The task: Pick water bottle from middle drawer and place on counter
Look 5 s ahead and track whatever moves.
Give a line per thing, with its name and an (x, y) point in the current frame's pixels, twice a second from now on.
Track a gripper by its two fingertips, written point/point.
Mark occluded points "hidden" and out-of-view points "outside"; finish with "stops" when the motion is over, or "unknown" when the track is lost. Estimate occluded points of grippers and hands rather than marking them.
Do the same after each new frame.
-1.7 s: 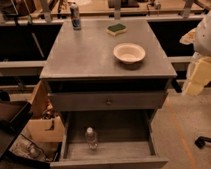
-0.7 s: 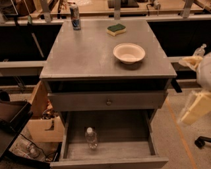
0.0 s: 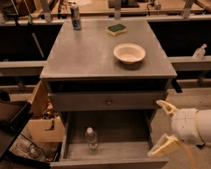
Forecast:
robot gripper with yellow fingers: (157, 102)/(149, 155) (151, 106)/(141, 156) (147, 108)/(135, 156) (142, 109)/(131, 153) (136, 111)/(126, 151) (130, 113)/(121, 150) (121, 116)/(114, 151) (112, 117)/(107, 152) (103, 117)/(99, 152) (96, 118)/(93, 152) (92, 123)/(89, 150)

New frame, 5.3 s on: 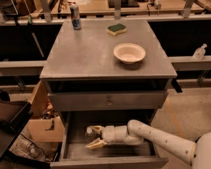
clear plastic water bottle: (92, 139) (91, 141) (90, 141) (90, 141) (92, 134) (98, 123) (105, 106) (111, 93) (111, 88) (117, 64) (121, 40)
robot gripper with yellow fingers: (89, 127)/(86, 147) (88, 129)/(85, 144) (88, 130)/(85, 143) (87, 130)/(84, 143) (91, 123)/(86, 136) (98, 110)/(90, 123) (106, 91)/(97, 104) (113, 79)/(102, 91) (114, 73)/(103, 85) (123, 50)/(109, 60) (128, 28)/(114, 36)

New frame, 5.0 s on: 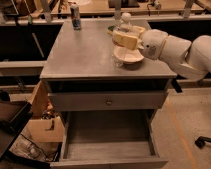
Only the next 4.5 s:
clear plastic water bottle: (121, 40) (115, 26) (104, 19) (96, 22) (88, 24) (81, 25) (77, 26) (77, 29) (76, 30) (74, 31)
robot gripper with yellow fingers: (128, 28)/(114, 36) (121, 15)/(108, 21) (108, 10)/(97, 14) (99, 13)/(89, 17) (90, 14)/(81, 18) (83, 14)/(74, 18) (78, 15)/(69, 19) (78, 18)/(69, 23) (77, 20)/(69, 25) (76, 21)/(67, 26)

